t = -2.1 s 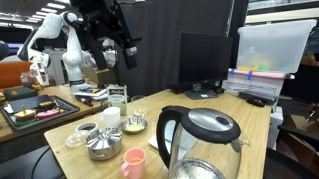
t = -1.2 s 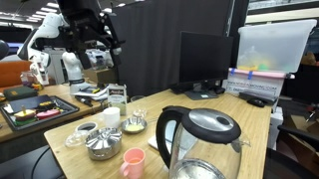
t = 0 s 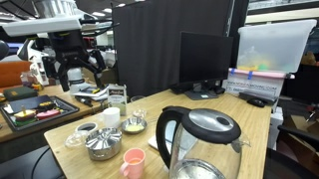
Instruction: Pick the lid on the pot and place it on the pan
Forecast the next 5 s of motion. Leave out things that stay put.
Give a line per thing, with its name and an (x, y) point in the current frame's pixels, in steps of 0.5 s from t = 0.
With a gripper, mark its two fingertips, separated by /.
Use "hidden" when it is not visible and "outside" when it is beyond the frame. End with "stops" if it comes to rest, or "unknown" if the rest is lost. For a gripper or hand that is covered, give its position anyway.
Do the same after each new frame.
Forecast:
steel lid with knob: (103, 138) (103, 138) (103, 138) (103, 138) (103, 138) (103, 138) (101, 139) (100, 140) (103, 138) (106, 128) (113, 113)
gripper: (99, 85)/(69, 90) (98, 107)/(66, 113) (98, 108)/(66, 114) (98, 116)/(67, 122) (103, 132)/(74, 136) (109, 133)/(82, 137) (108, 133)/(91, 136) (103, 135)/(100, 135) (104, 135)/(103, 135) (106, 123)/(105, 123) (115, 110)/(114, 110)

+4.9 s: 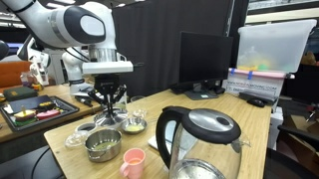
steel lid with knob: (111, 117) (120, 104) (122, 104) (124, 105) (133, 104) (138, 108) (136, 116) (134, 118) (134, 121) stops
gripper: (112, 113)/(111, 113) (121, 100)/(121, 100) (123, 101)/(122, 101) (124, 101)/(124, 101) (134, 101)/(133, 101) (139, 105)/(138, 105) (137, 114)/(137, 114) (134, 115)/(134, 115) (134, 119)/(134, 119) (132, 120)/(131, 120) (133, 120)/(131, 120)

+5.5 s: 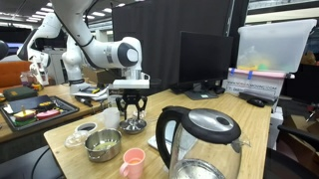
gripper: (138, 119)/(127, 120) (143, 114)/(125, 115) (143, 115)/(126, 116) (137, 120)/(130, 120) (133, 122)/(133, 122) (137, 121)/(128, 121) (141, 120)/(123, 120) (137, 122)/(127, 122) (133, 124)/(132, 124) (133, 123)/(132, 123) (133, 121)/(133, 121)

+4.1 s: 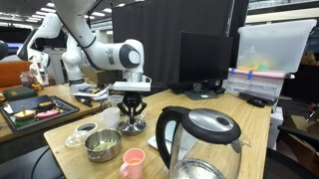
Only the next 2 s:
gripper: (133, 124)/(131, 124) (133, 122)/(133, 122) (134, 121)/(133, 121) (134, 123)/(133, 123) (139, 120)/(131, 120)

